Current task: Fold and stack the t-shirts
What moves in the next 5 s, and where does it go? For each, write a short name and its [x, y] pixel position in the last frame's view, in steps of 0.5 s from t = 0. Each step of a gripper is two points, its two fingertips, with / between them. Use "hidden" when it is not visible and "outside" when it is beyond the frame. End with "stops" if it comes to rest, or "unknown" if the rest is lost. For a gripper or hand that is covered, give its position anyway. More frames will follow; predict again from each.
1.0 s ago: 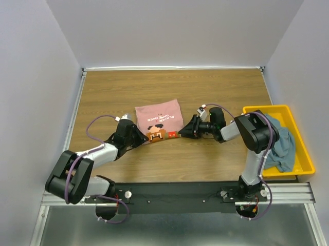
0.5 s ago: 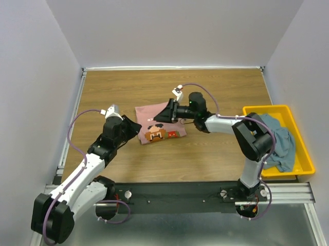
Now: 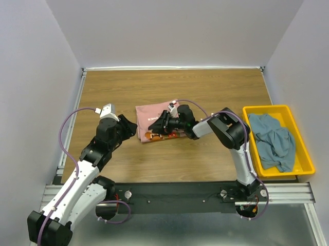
pink printed t-shirt: [161, 122] [161, 122] [161, 122] [162, 122] [162, 122] [162, 122] [172, 116] [220, 95] [225, 93] [227, 93] [242, 89]
robot's left gripper: [129, 127]/[136, 125] [132, 126]/[140, 124] [139, 116]/[142, 115] [141, 106]/[143, 105] [129, 98]/[137, 95] [117, 112]/[129, 109] [116, 111]/[128, 109] [118, 113]/[129, 111] stops
robot's right gripper: [149, 128]/[152, 131] [161, 111]/[164, 114] [165, 114]/[168, 117] [169, 104]/[172, 107] [177, 102]/[182, 104] [178, 119]/[185, 120] [188, 116]/[188, 116] [236, 89]/[244, 88] [205, 89]/[214, 88] [203, 100]/[209, 99] [218, 97]/[218, 97]

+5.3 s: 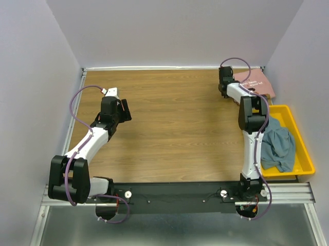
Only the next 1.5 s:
robot's left gripper: [118, 114]/[129, 113] [117, 114]/[129, 112] [92, 90]/[109, 85] [71, 121]/[85, 110]
robot's right gripper: [233, 94]/[233, 94] [224, 89]/[231, 88] [238, 79]/[256, 84] [257, 109]/[275, 115]

